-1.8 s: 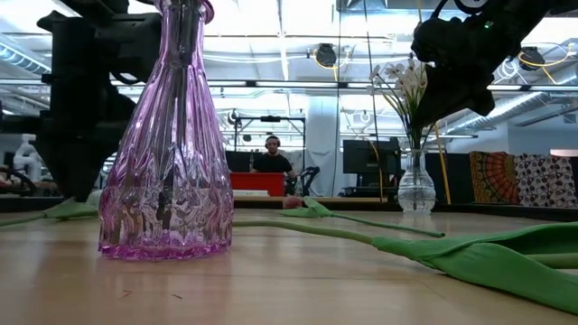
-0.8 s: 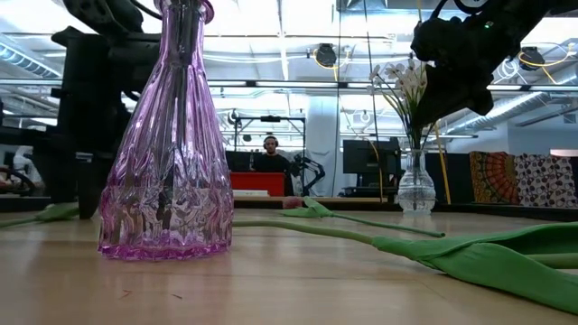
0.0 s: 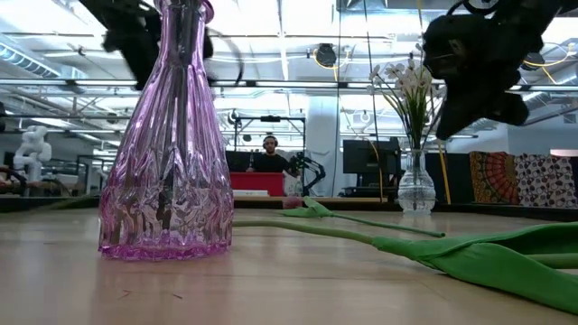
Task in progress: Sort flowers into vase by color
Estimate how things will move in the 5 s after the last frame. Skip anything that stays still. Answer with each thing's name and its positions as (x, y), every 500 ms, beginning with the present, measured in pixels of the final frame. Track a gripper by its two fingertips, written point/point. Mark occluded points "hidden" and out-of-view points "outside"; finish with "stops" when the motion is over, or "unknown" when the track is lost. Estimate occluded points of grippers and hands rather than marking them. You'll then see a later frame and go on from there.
white tulip: hidden (276, 74) (304, 47) (316, 39) (316, 38) (337, 35) (389, 26) (440, 18) (464, 20) (453, 44) (444, 49)
robot's left gripper: (190, 161)/(190, 161) (285, 46)/(285, 46) (321, 15)/(321, 14) (325, 6)/(325, 6) (326, 7)/(326, 6) (324, 14)/(327, 1) (298, 5)/outside (298, 8)/outside (296, 11)/outside (295, 14)/(299, 0) (294, 19)/(298, 6)
robot's right gripper: (438, 138)/(438, 138) (370, 95)/(370, 95) (331, 3)/(334, 8) outside/(328, 8) (312, 2)/(315, 10) (318, 7)/(318, 7) (392, 22)/(392, 22) outside outside (445, 26)/(445, 26) (439, 14)/(439, 14)

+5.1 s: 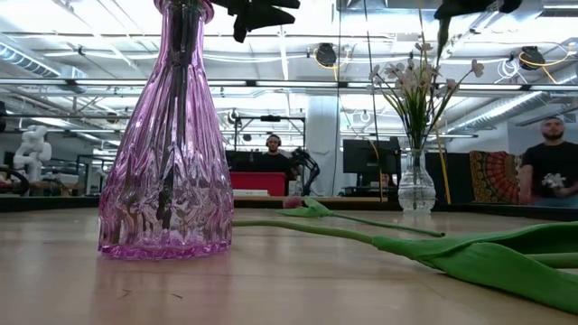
white tulip: (442, 49) (439, 51) (436, 53) (435, 54) (435, 54) (433, 57) (424, 70) (419, 79) (421, 74) stops
robot's left gripper: (294, 19)/(298, 6) (294, 19)/(298, 6) (294, 20)/(298, 6) (294, 19)/(298, 6) (294, 19)/(298, 5) (294, 19)/(298, 5) (294, 19)/(298, 6) (294, 20)/(298, 6) (293, 21)/(298, 8) (291, 26)/(296, 14) (288, 35)/(293, 23)
robot's right gripper: (436, 17)/(436, 17) (424, 18)/(424, 18) (426, 15)/(426, 15) (427, 47)/(427, 47) (427, 35)/(427, 35) (430, 26)/(430, 26) (417, 43)/(417, 43) (412, 55)/(412, 55) (411, 53)/(411, 53) (408, 52)/(408, 52) (406, 52)/(406, 52)

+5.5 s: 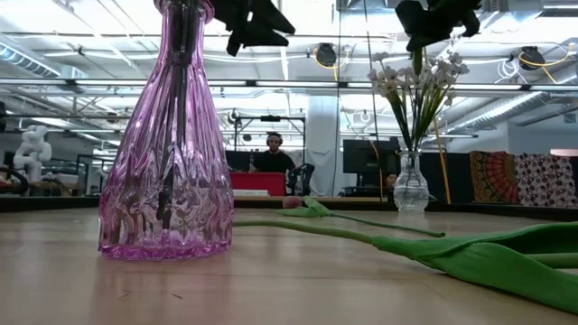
white tulip: (417, 78) (418, 78) (421, 69) (422, 66) (420, 71) (420, 73) (421, 74) (433, 65) (433, 103) stops
robot's left gripper: (288, 42)/(293, 31) (298, 76)/(302, 69) (292, 82)/(297, 77) (291, 83)/(296, 78) (291, 83)/(296, 78) (291, 83)/(296, 78) (291, 83)/(296, 78) (290, 87)/(294, 82) (290, 87)/(294, 82) (290, 87)/(294, 82) (291, 80)/(298, 76)
robot's right gripper: (408, 51)/(408, 51) (408, 50)/(408, 50) (417, 40)/(417, 40) (414, 35)/(414, 35) (410, 41)/(410, 41) (404, 59)/(404, 59) (405, 61)/(411, 61) (419, 35)/(433, 40) (421, 34)/(435, 39) (444, 34)/(459, 40) (483, 43)/(489, 47)

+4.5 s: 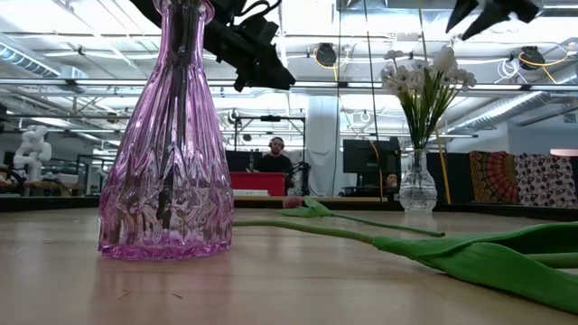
pink tulip: (336, 214) (336, 214) (336, 214) (336, 214) (334, 214) (328, 214) (293, 178) (259, 143) (194, 72) (142, 44) (90, 15)
robot's left gripper: (290, 87)/(294, 82) (291, 80)/(298, 76) (286, 57)/(296, 50) (307, 91)/(320, 86) (298, 184)/(313, 181) (303, 222)/(308, 221) (303, 167)/(303, 167) (272, 127)/(272, 127) (202, 70)/(202, 70) (184, 9)/(184, 9) outside
robot's right gripper: (444, 34)/(459, 40) (483, 43)/(489, 47) (512, 50)/(512, 51) (523, 109)/(523, 109) (498, 107)/(498, 107) (498, 105)/(498, 105) (501, 112)/(501, 112) (455, 107)/(455, 107) (428, 144)/(428, 144) (428, 179)/(428, 179) (431, 182)/(431, 182)

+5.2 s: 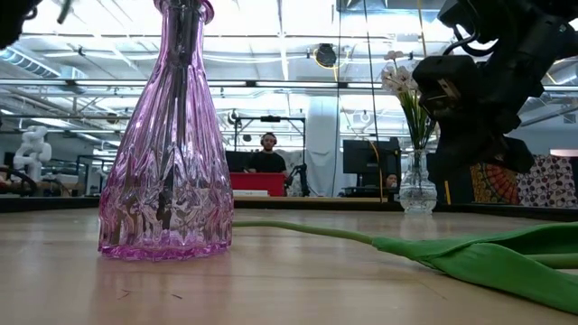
pink tulip: (69, 4) hidden (147, 0) hidden (129, 4) (114, 5) (99, 8) (89, 8) (69, 8) stops
robot's right gripper: (431, 182)/(431, 182) (432, 183)/(432, 183) (432, 183)/(432, 183) (433, 184)/(433, 184) (432, 152)/(432, 152) (398, 117)/(398, 117) (325, 81)/(329, 86) (304, 40)/(322, 68) outside/(264, 4) outside outside/(227, 15)

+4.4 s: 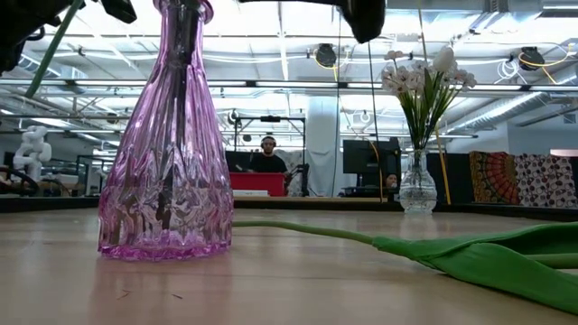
pink tulip: (72, 11) (71, 11) (69, 11) (63, 7) (44, 4) (42, 4) (44, 5) (41, 5) (30, 5) stops
robot's right gripper: outside outside/(225, 4) outside/(221, 25) outside/(208, 2) outside outside outside/(231, 11) outside/(370, 57) outside/(326, 40) outside/(234, 30) outside/(219, 30)

